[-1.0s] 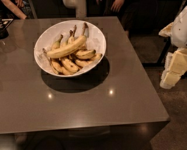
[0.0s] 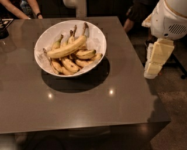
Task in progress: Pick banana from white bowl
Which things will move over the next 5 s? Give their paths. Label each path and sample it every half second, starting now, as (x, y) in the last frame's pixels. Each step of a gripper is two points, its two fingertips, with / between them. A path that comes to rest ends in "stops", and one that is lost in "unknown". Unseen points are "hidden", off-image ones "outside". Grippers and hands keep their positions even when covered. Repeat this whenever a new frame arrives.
robot gripper: (149, 77)/(143, 25) (137, 69)/(129, 21) (132, 65)/(122, 18) (123, 61)/(112, 18) (114, 56)/(101, 18) (112, 54)/(100, 16) (107, 50)/(98, 13) (99, 48)/(90, 12) (96, 47)/(87, 12) (94, 52)/(85, 19) (89, 53)/(81, 20)

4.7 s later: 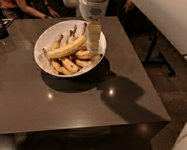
long yellow banana: (67, 49) (67, 49) (67, 49) (67, 49) (67, 49) (67, 49) (67, 49) (67, 49) (70, 47) (74, 42) (77, 38)
robot gripper: (93, 52)/(85, 19) (86, 53)/(79, 21) (81, 56)/(76, 24) (78, 60)/(74, 29) (76, 61)/(73, 32) (76, 61)/(73, 34) (76, 59)/(74, 38) (75, 56)/(73, 44) (78, 53)/(76, 43) (82, 50)/(81, 38) (87, 47)/(84, 33)

